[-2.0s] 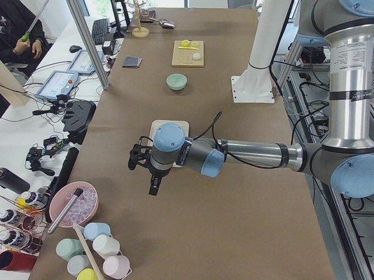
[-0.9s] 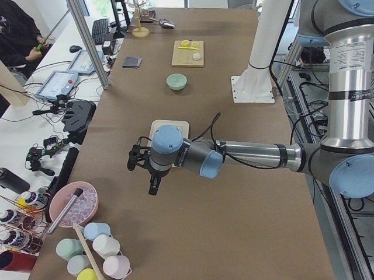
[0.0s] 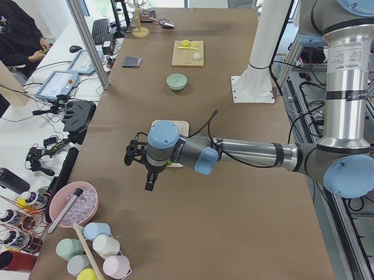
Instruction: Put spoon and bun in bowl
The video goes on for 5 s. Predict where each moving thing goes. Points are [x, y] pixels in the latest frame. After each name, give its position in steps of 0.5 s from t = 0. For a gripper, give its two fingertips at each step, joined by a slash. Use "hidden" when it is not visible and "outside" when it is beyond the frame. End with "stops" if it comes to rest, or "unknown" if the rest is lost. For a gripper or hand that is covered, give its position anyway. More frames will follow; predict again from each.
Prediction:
white spoon: hidden hidden hidden [167, 141] [167, 141] [167, 141] [167, 141] [167, 141] [166, 137] [162, 121] [159, 105]
left gripper: [148, 191]/[149, 188] [144, 181]/[145, 179] [140, 172]/[141, 170] [138, 144]/[139, 142] [140, 134]/[141, 132] [145, 137]/[147, 134] [152, 145]/[153, 142] [158, 146]/[159, 143] [162, 139]/[163, 137] [158, 123]/[159, 121] [155, 107]/[156, 105]

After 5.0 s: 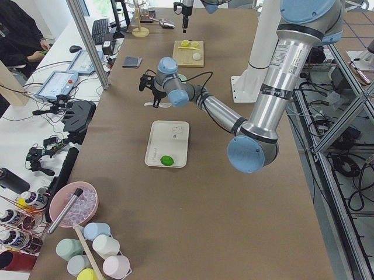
white spoon: [159, 105] [164, 91] [169, 77] [170, 73] [171, 74] [171, 75] [174, 80] hidden hidden hidden [172, 80]
white round bun: [196, 57] hidden hidden hidden hidden hidden hidden hidden [179, 72] [178, 76] [177, 81]
left gripper: [155, 107]/[156, 105] [160, 94]/[161, 91] [166, 80]/[167, 77] [168, 76]/[169, 74] [168, 77]/[169, 74] [169, 77]/[169, 75] [170, 82]/[171, 79] [149, 95]/[150, 93] [128, 109]/[129, 107] [127, 112]/[129, 109] [127, 114]/[128, 112]
right gripper: [184, 33]/[185, 31] [190, 43]/[191, 41] [196, 54]/[197, 51] [196, 55]/[196, 52] [192, 52]/[193, 49] [189, 49]/[190, 46] [185, 47]/[185, 44] [182, 60]/[183, 57] [180, 73]/[181, 70] [177, 72]/[178, 69] [175, 71]/[175, 68]

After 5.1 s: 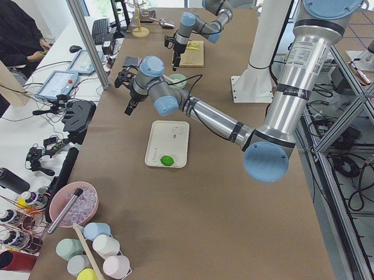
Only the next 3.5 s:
left gripper: [127, 115]/[128, 113] [132, 142]/[133, 140] [138, 170]/[139, 167] [151, 195]/[152, 192] [164, 212]/[165, 209] [168, 209]/[169, 207] [170, 204]/[170, 201] [170, 200]/[171, 198]

